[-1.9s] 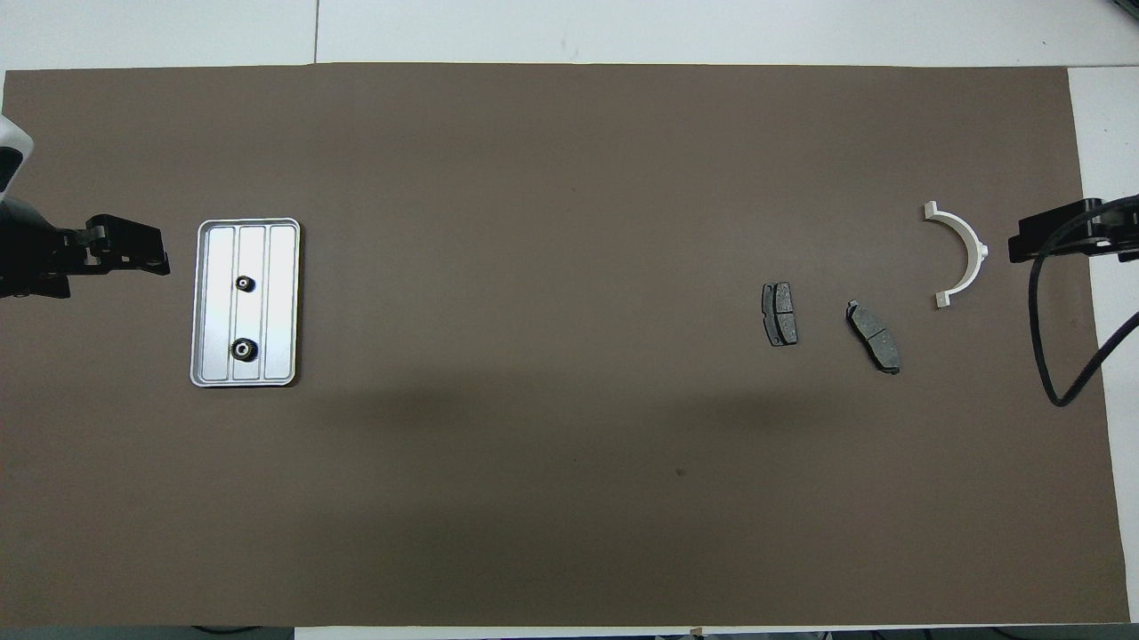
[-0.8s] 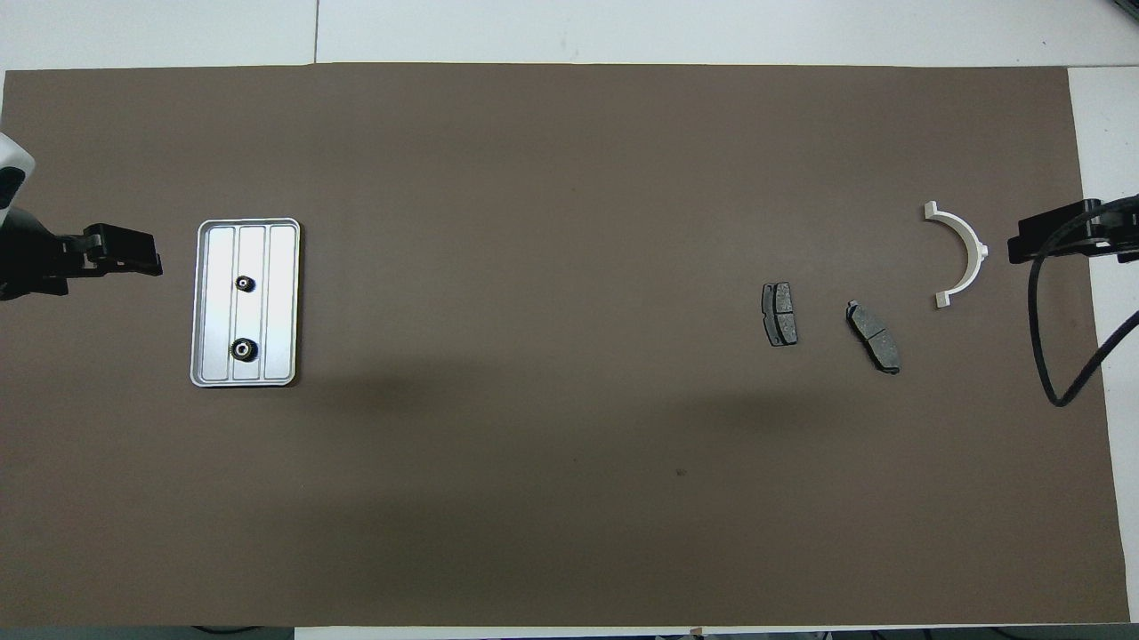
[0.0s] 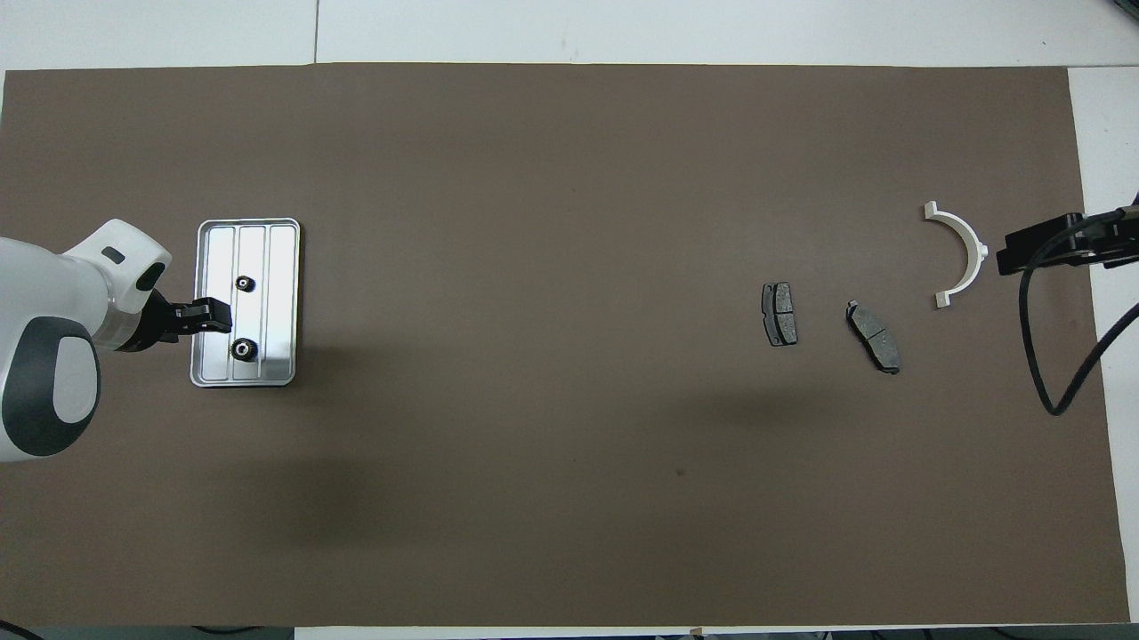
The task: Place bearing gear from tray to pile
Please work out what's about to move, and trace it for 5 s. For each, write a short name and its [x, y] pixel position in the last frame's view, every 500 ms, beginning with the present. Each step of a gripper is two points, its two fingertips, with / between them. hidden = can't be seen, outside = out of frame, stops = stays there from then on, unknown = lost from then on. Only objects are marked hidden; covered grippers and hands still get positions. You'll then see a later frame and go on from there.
larger black bearing gear: [244, 350] [244, 350] [244, 350] [244, 350] [244, 350] [244, 348] [271, 326] [365, 284] hidden hidden [491, 302]
robot's left gripper: [222, 323]/[173, 333] [250, 327]/[204, 338] [254, 334]/[215, 344] [253, 338]/[220, 346] [254, 338]/[222, 347] [253, 340]/[227, 347] [261, 315]/[238, 323] [398, 271]/[376, 283] [496, 283]/[476, 296] [496, 291]/[476, 303] [509, 282]/[466, 309]
robot's right gripper: [1105, 257]/[1006, 263] [1091, 250]/[995, 257] [1099, 226]/[1008, 250] [1103, 232]/[1015, 260] [1093, 241]/[1009, 269] [1071, 229]/[985, 254] [1019, 233]/[930, 250] [965, 244]/[875, 251] [930, 253]/[841, 246] [888, 258]/[802, 247] [896, 248]/[807, 241]

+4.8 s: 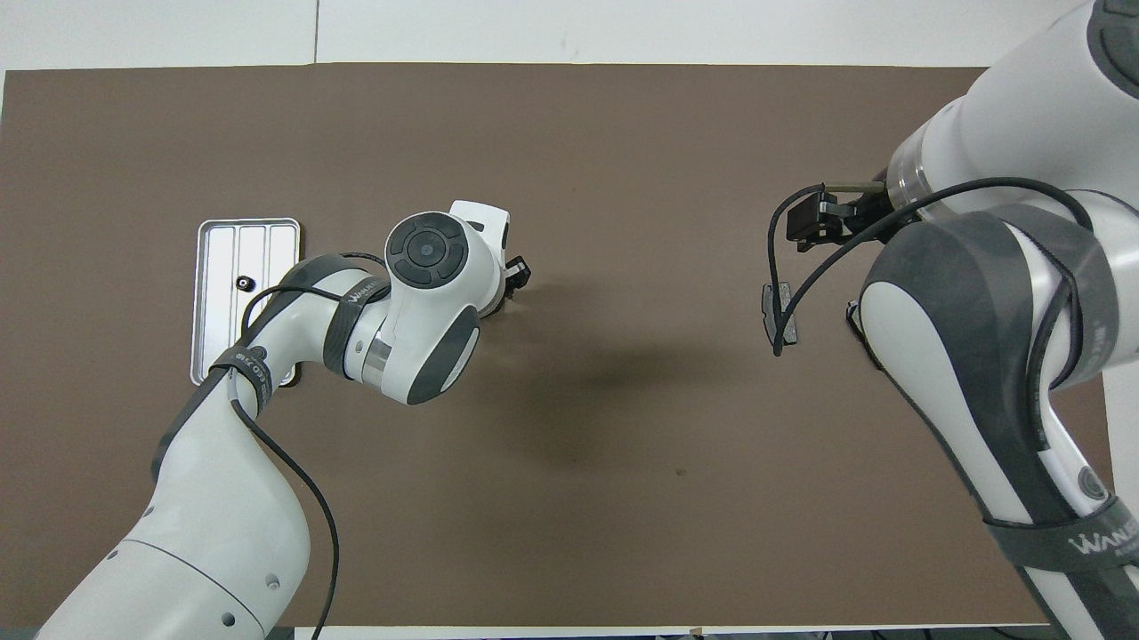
robot's left gripper: [501, 290]/[474, 307] [475, 263]/[420, 295] [305, 271]/[236, 291] [228, 263]/[160, 275] [249, 262]/[187, 274] [257, 273]/[213, 283] [260, 277]/[222, 288] [259, 275]/[221, 286] [259, 272]/[222, 282] [257, 272]/[238, 277] [250, 276]/[235, 281]
robot's right gripper: [892, 250]/[805, 242] [868, 255]/[782, 247] [726, 276]/[652, 252] [610, 292]/[550, 255] [557, 308]/[504, 271] [537, 321]/[486, 290] [528, 325]/[481, 297] [525, 325]/[478, 297] [523, 325]/[477, 298] [514, 319]/[481, 299] [506, 313]/[487, 302]

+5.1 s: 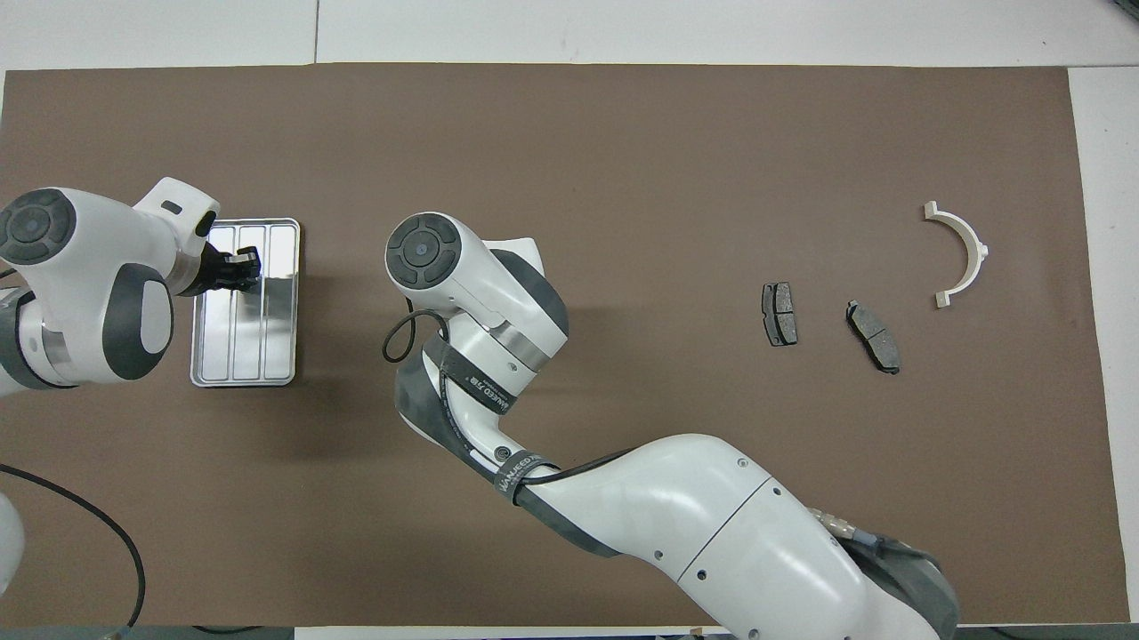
smaller black bearing gear: [242, 281] [244, 265] hidden hidden hidden [505, 297] stops
robot's left gripper: [247, 274]/[232, 279] [253, 254]/[238, 260] [414, 252]/[400, 261] [506, 269]/[492, 278] [506, 286]/[493, 294] [498, 267]/[464, 291] [295, 228]/[222, 270] [134, 294]/[39, 328] [125, 285]/[35, 317] [120, 256]/[30, 288] [136, 264]/[46, 293]
robot's right gripper: [506, 313]/[488, 302] [581, 255]/[559, 245] [716, 192]/[689, 187] [836, 159]/[808, 159] [867, 171]/[841, 170] [847, 178]/[823, 177] [840, 186]/[816, 185] [840, 193]/[818, 191] [839, 195]/[817, 193] [845, 195]/[808, 191] [822, 182]/[754, 176]

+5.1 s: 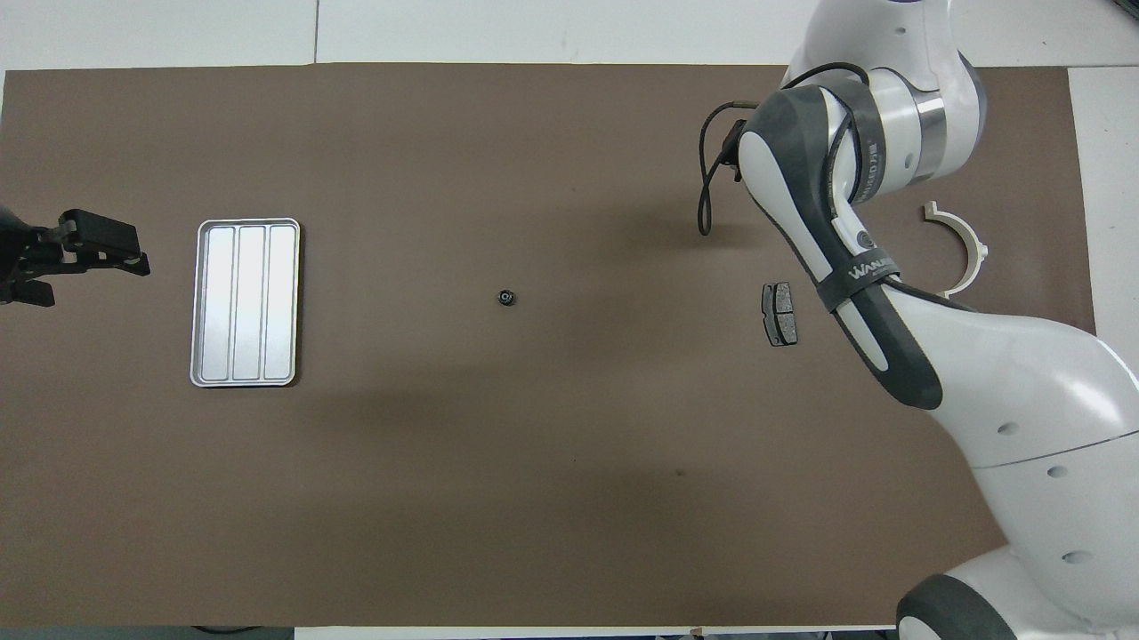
robot's right gripper: [804, 184]/[735, 175] [646, 234]/[585, 203] [540, 280]/[490, 239] [528, 293]/[482, 253] [535, 307]/[490, 270] [526, 323]/[481, 287] [520, 320]/[485, 293] [518, 311]/[494, 293] [511, 305]/[499, 296] [574, 268]/[561, 261] [750, 198]/[732, 195]

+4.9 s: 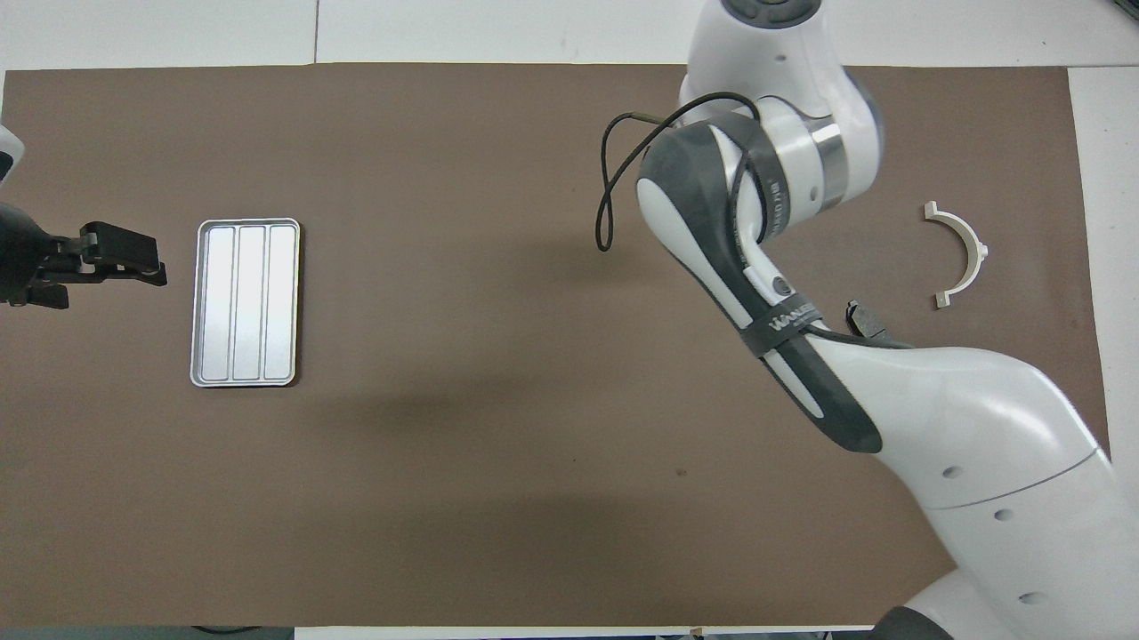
robot's right gripper: [702, 210]/[685, 205] [885, 178]/[867, 178] [901, 185]/[885, 185] [892, 193]/[877, 193] [887, 192]/[872, 192] [924, 183]/[868, 183] [999, 144]/[917, 145] [1060, 189]/[960, 194] [1130, 235]/[1025, 241] [1121, 234]/[1018, 238] [1116, 228]/[1013, 229]

